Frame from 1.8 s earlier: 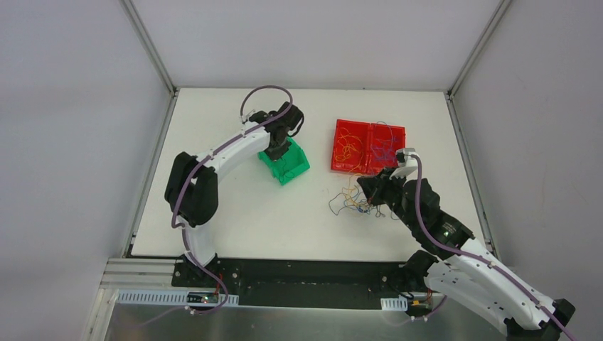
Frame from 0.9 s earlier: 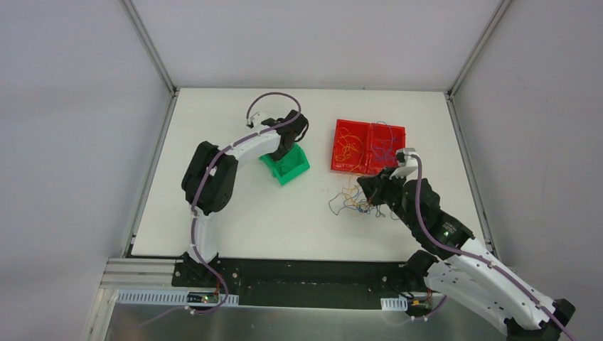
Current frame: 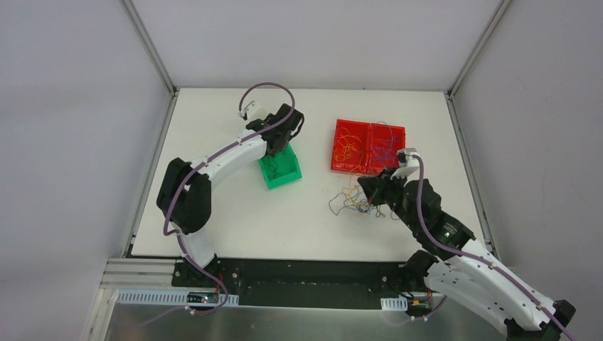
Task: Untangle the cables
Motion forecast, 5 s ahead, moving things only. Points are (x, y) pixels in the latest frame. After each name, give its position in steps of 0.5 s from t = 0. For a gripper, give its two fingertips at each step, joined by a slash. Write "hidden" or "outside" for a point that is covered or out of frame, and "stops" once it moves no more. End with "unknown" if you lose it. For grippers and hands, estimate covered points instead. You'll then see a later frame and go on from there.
yellow cable: (353, 195) (351, 195) (341, 189) (337, 198) (313, 186) (291, 181) (285, 181) (280, 181) (219, 169) (253, 174) (258, 169)
blue cable: (362, 202) (362, 202) (362, 202) (362, 202) (360, 203) (336, 201) (326, 201) (325, 201) (362, 196) stops
black cable: (364, 204) (364, 204) (364, 204) (362, 205) (352, 208) (326, 207) (316, 207) (313, 205) (344, 200) stops
robot's left gripper: (271, 144)/(280, 137) (280, 148)/(297, 142) (306, 181)/(321, 197) (317, 179)/(326, 193) (311, 177)/(312, 177) (278, 163)/(279, 164) (277, 165)/(278, 165) (271, 164)/(272, 164) (200, 152)/(200, 152) (232, 150)/(233, 150) (249, 147)/(250, 147)
robot's right gripper: (360, 178)/(360, 178) (355, 180)/(355, 180) (341, 167)/(341, 167) (319, 176)/(319, 176) (318, 177)/(337, 172) (340, 183)/(361, 184) (330, 193)/(351, 194) (334, 198)/(337, 199) (386, 184)/(393, 190) (378, 184)/(395, 197) (313, 200)/(330, 194)

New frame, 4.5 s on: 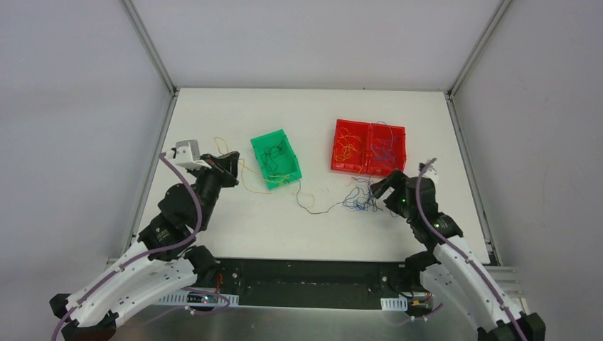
yellow cable: (256, 174) (258, 168) (252, 165) (258, 157) (270, 158) (286, 171) (304, 187) (318, 189) (335, 170) (351, 151) (355, 139)
black cable: (346, 201) (345, 201) (346, 201) (358, 199) (360, 203) (361, 204) (361, 204) (361, 204) stops
robot's left gripper: (236, 150)/(237, 150) (249, 146)/(250, 147) (246, 138)/(247, 139) (236, 133)/(237, 133) (263, 133)/(264, 133) (305, 149)/(306, 150) (331, 176)/(331, 176) (321, 167)/(322, 168) (306, 158)/(317, 159) (290, 156)/(311, 157) (272, 160)/(294, 160)
robot's right gripper: (371, 186)/(389, 198) (309, 199)/(327, 193) (300, 187)/(303, 186) (351, 177)/(351, 177) (330, 193)/(352, 190) (318, 191)/(333, 177) (317, 194)/(323, 184) (321, 194)/(321, 194) (334, 177)/(334, 177) (349, 131)/(349, 131) (371, 93)/(371, 93)

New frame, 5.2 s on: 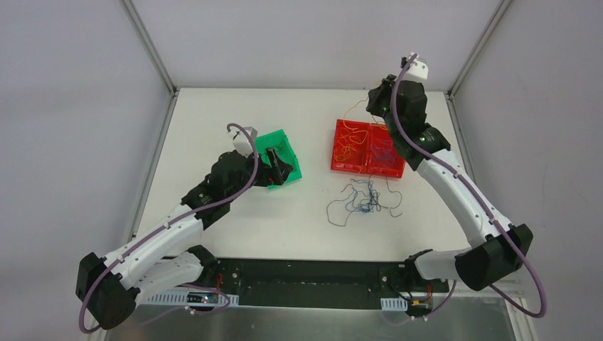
yellow cable: (355, 134) (350, 143) (349, 149) (349, 150) (349, 149) (350, 145) stops
blue cable: (361, 197) (361, 197) (361, 197) (361, 197) (361, 197) (361, 197) (361, 197) (364, 197) (348, 189) (324, 183) (318, 185)
black cable: (366, 203) (366, 203) (366, 203) (366, 203) (366, 203) (366, 203) (366, 203) (368, 205) (347, 202) (320, 198) (317, 204)
robot's left gripper: (271, 164)/(292, 165) (269, 163)/(291, 163) (269, 162)/(290, 163) (269, 162)/(290, 163) (269, 162)/(290, 163) (280, 172)/(303, 173) (330, 191)/(350, 202) (359, 205)/(370, 215) (348, 203)/(349, 204) (326, 192)/(326, 192) (317, 197)/(317, 198)
robot's right gripper: (372, 91)/(372, 91) (355, 115)/(355, 115) (353, 138)/(353, 138) (350, 143)/(350, 143) (350, 142)/(355, 143) (349, 128)/(369, 134) (368, 161)/(393, 172) (380, 156)/(405, 169) (375, 158)/(399, 170) (351, 168)/(371, 172) (342, 174)/(358, 172)

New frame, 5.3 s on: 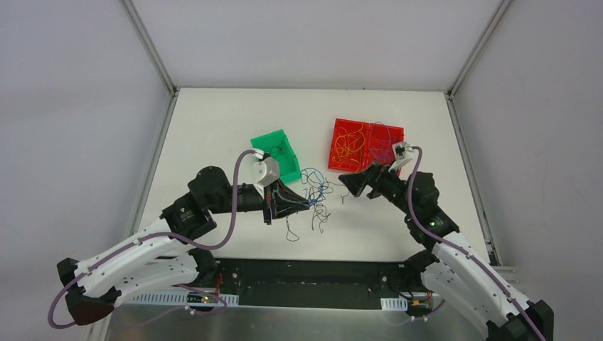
blue cable: (315, 187) (316, 187) (315, 186) (308, 182) (311, 180) (384, 215) (353, 206) (327, 202) (312, 198) (315, 204) (312, 203)
black cable: (316, 207) (314, 206) (314, 206) (310, 201) (328, 184) (371, 191) (345, 184) (331, 179) (321, 175) (320, 176) (355, 144)
robot's left gripper: (310, 203)/(310, 205) (313, 204)/(313, 205) (314, 203)/(314, 204) (306, 197)/(307, 198) (259, 158)/(275, 163) (279, 163)/(301, 176) (292, 169)/(310, 192) (306, 176)/(319, 201) (316, 175)/(325, 193) (316, 176)/(322, 188) (328, 183)/(330, 187)
robot's right gripper: (340, 176)/(356, 173) (331, 193)/(339, 181) (319, 209)/(324, 195) (314, 205)/(314, 204) (359, 170)/(359, 170) (367, 173)/(367, 173) (344, 158)/(344, 158) (327, 163)/(327, 163) (321, 168)/(321, 168) (315, 175)/(315, 175) (342, 126)/(342, 126)

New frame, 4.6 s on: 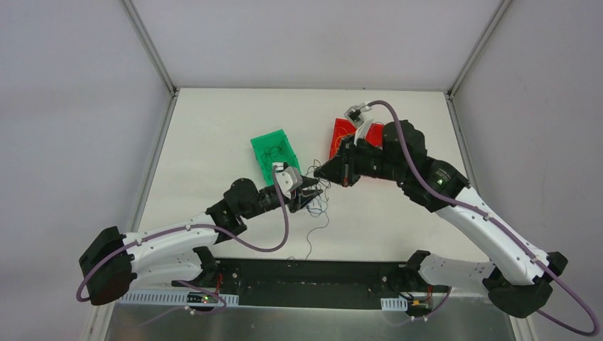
blue cable: (316, 205) (311, 202) (302, 200) (292, 199) (291, 200) (298, 203) (298, 204) (294, 213) (288, 237) (286, 244) (286, 244)
black cable: (319, 176) (365, 135) (365, 148) (354, 175) (337, 202) (327, 214) (331, 215) (339, 211) (357, 207) (369, 212) (376, 217)
robot's left gripper: (319, 180)/(323, 189) (327, 184)/(330, 187) (311, 182)/(314, 184) (286, 165)/(290, 166) (292, 172)/(296, 174) (306, 180)/(309, 184) (310, 182)/(313, 185) (288, 168)/(293, 170) (279, 166)/(288, 169) (290, 170)/(303, 177) (294, 172)/(306, 180)
robot's right gripper: (315, 172)/(315, 172) (362, 111)/(362, 111) (436, 91)/(436, 91) (423, 125)/(423, 125) (352, 179)/(356, 178) (316, 201)/(328, 191) (302, 205)/(307, 200) (336, 187)/(336, 187) (357, 177)/(357, 177) (380, 184)/(380, 184) (372, 200)/(376, 201)

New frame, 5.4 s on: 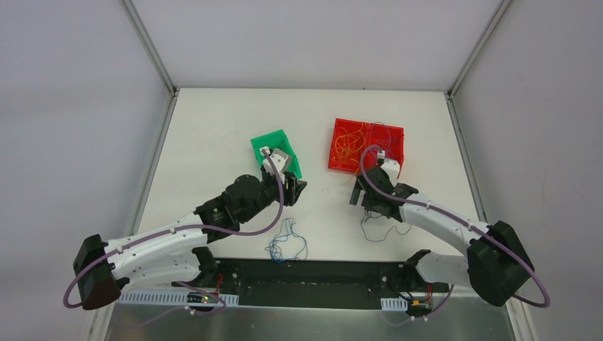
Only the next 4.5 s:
black cable: (383, 222) (376, 218) (345, 196) (288, 151) (276, 149) (280, 157) (280, 162) (278, 167) stops
robot's left gripper: (295, 172)/(307, 180) (294, 172)/(306, 180) (247, 158)/(267, 162) (224, 162)/(246, 163) (220, 163)/(242, 162) (221, 163)/(243, 162) (222, 163)/(245, 163) (222, 163)/(245, 163) (224, 163)/(247, 163) (253, 168)/(279, 176)
robot's right gripper: (357, 198)/(382, 205) (360, 205)/(374, 209) (329, 185)/(329, 185) (273, 131)/(273, 131) (267, 136)/(267, 136) (276, 147)/(276, 147) (270, 159)/(270, 159) (272, 164)/(279, 162) (270, 153)/(283, 150) (289, 162)/(310, 157)

